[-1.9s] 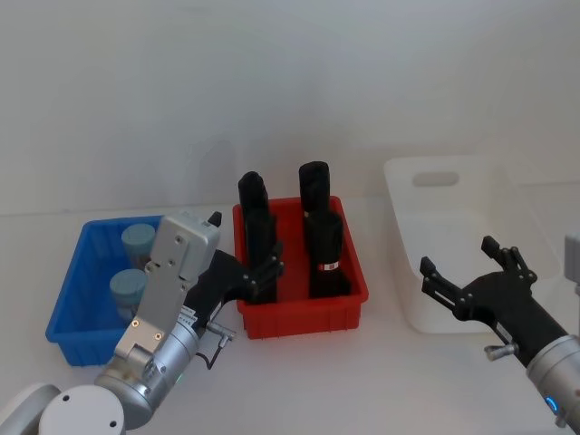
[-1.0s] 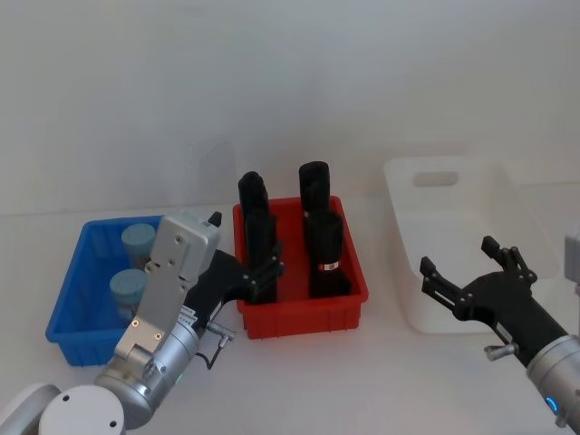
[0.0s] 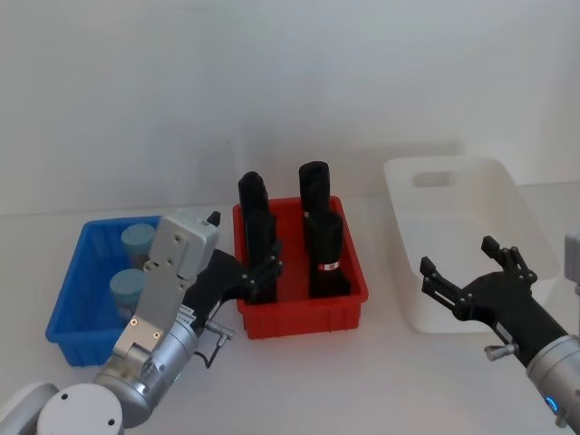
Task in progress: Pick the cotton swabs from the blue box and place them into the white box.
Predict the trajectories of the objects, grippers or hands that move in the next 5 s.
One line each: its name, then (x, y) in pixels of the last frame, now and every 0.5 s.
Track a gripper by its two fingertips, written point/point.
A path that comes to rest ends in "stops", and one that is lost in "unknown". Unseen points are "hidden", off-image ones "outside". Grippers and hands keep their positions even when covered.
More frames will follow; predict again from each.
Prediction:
cotton swab jar with blue lid: (133, 297) (133, 297) (133, 297) (133, 297) (133, 297) (133, 297) (131, 296) (129, 277) (148, 244) (191, 233) (230, 234)
robot's left gripper: (215, 220)/(274, 247) (188, 220)/(245, 245) (139, 239)/(195, 257) (102, 261)/(156, 275) (93, 272)/(145, 284) (99, 276)/(147, 285) (110, 276)/(143, 283) (110, 255)/(143, 263) (130, 216)/(164, 230) (176, 200)/(208, 219) (216, 198)/(246, 221)

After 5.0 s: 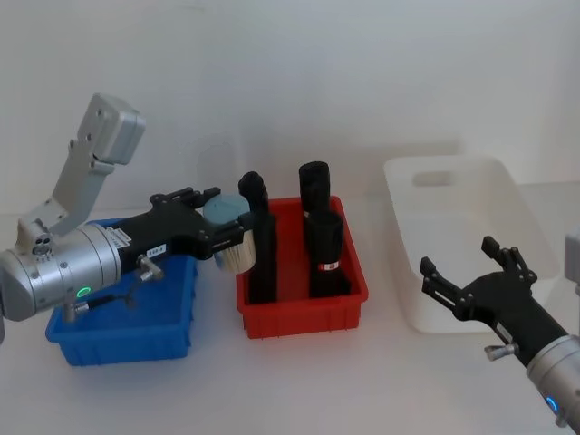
cotton swab jar with blue lid: (230, 234) (239, 234) (246, 235) (247, 236) (247, 236) (247, 236) (245, 234) (245, 232) (260, 229) (304, 227) (371, 225)
robot's left gripper: (216, 198)/(246, 221) (229, 198)/(258, 222) (233, 199)/(262, 223) (234, 198)/(263, 223) (234, 198)/(263, 223) (234, 198)/(263, 223) (234, 198)/(263, 223) (227, 193)/(270, 229) stops
robot's right gripper: (424, 263)/(483, 242) (397, 271)/(453, 242) (333, 289)/(384, 247) (271, 302)/(318, 254) (252, 286)/(300, 242) (232, 270)/(278, 228) (227, 254)/(257, 226) (226, 251)/(257, 224) (239, 245)/(271, 221) (280, 240)/(315, 220) (351, 237)/(389, 221)

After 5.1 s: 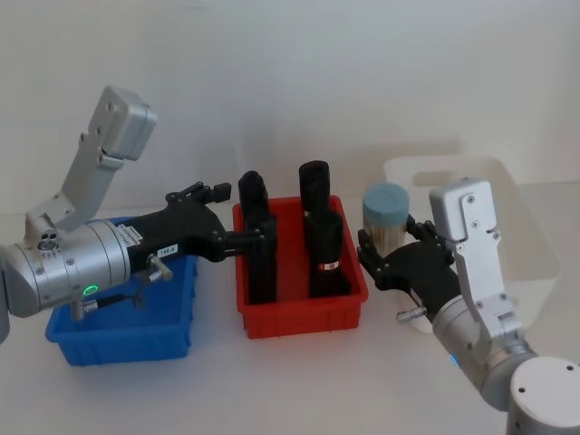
cotton swab jar with blue lid: (385, 225) (415, 216) (418, 222) (421, 234) (445, 251) (469, 268) (479, 268) stops
robot's left gripper: (227, 193)/(270, 229) (227, 193)/(270, 229) (227, 193)/(269, 229) (226, 193)/(270, 229) (227, 193)/(270, 229) (227, 193)/(270, 229) (227, 193)/(270, 229) (227, 197)/(272, 233) (224, 204)/(274, 239) (221, 212)/(276, 243) (217, 220)/(276, 248)
robot's right gripper: (363, 235)/(401, 219) (396, 225)/(432, 212) (399, 231)/(432, 219) (395, 241)/(434, 229) (393, 238)/(444, 222) (404, 214)/(457, 198) (419, 188)/(476, 171) (423, 199)/(481, 182) (426, 229)/(485, 210) (425, 258)/(483, 237) (424, 263)/(483, 242)

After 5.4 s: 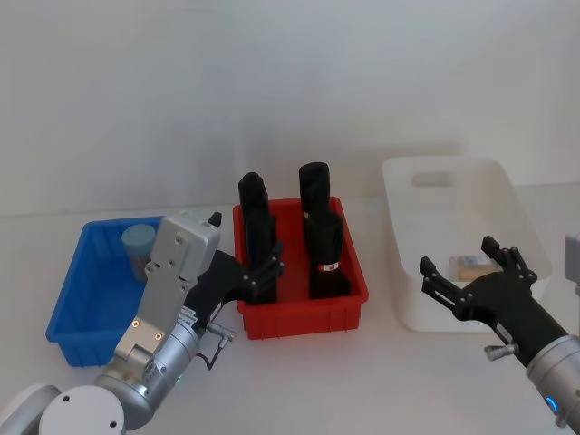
black roll with red label: (326, 255) (326, 255) (326, 255) (326, 255) (326, 255) (321, 253) (320, 244) (330, 213) (366, 181) (416, 205) (471, 265)
robot's right gripper: (424, 263)/(483, 242) (421, 262)/(480, 241) (396, 257)/(448, 233) (348, 249)/(393, 223) (303, 246)/(344, 219) (288, 242)/(318, 222) (292, 227)/(309, 216) (303, 185)/(319, 176) (341, 149)/(358, 141) (406, 142)/(426, 135) (427, 149)/(472, 136)

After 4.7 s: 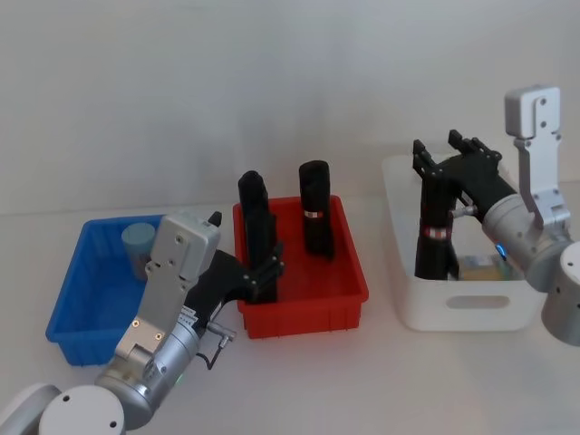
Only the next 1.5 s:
black roll with red label: (437, 228) (468, 273) (463, 285) (463, 285)
robot's right gripper: (418, 145)/(447, 136) (429, 151)/(483, 136) (435, 151)/(490, 137) (436, 151)/(492, 137)

